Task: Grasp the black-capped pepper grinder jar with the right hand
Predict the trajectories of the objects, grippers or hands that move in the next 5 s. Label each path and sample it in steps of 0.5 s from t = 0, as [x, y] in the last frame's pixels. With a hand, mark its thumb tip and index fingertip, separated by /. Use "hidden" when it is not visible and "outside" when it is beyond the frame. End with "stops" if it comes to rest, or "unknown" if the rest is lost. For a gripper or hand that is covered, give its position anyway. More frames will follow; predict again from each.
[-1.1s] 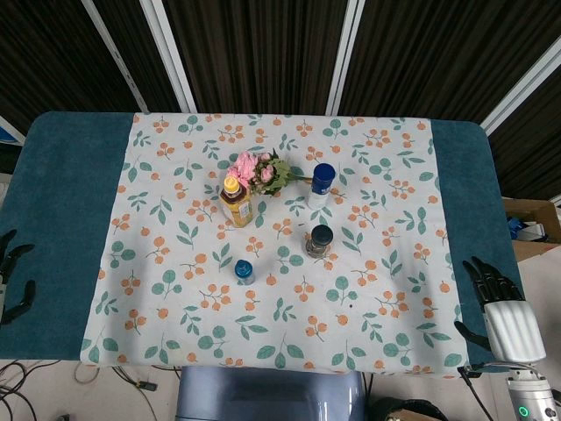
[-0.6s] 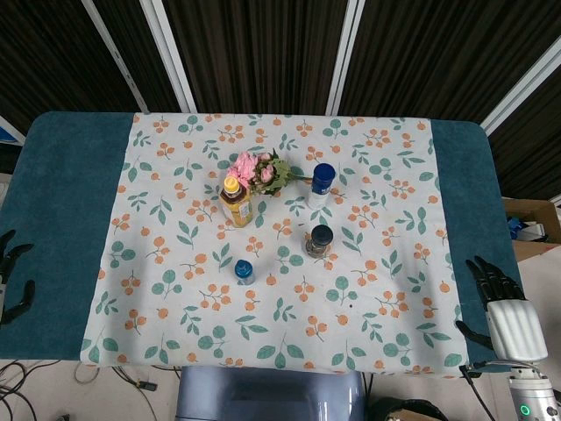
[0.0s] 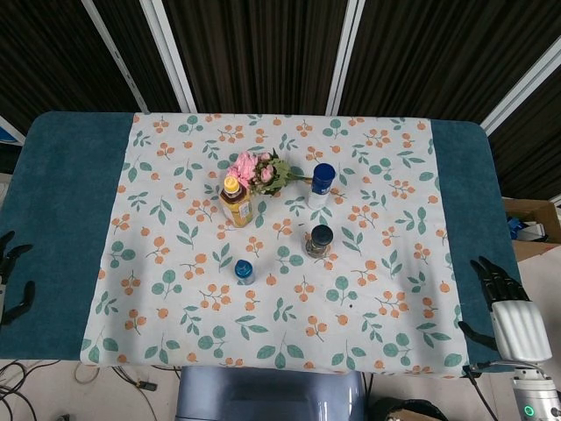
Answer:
right robot hand: [458, 323]/[471, 261] [426, 319]/[433, 256] [375, 291]/[381, 232] [342, 271]/[349, 216] [331, 266]/[336, 220] [321, 256]/[325, 224] [317, 258]/[321, 224] [311, 261]/[316, 226] [306, 259]/[306, 229] [306, 254]/[306, 232] [306, 251]/[305, 229]

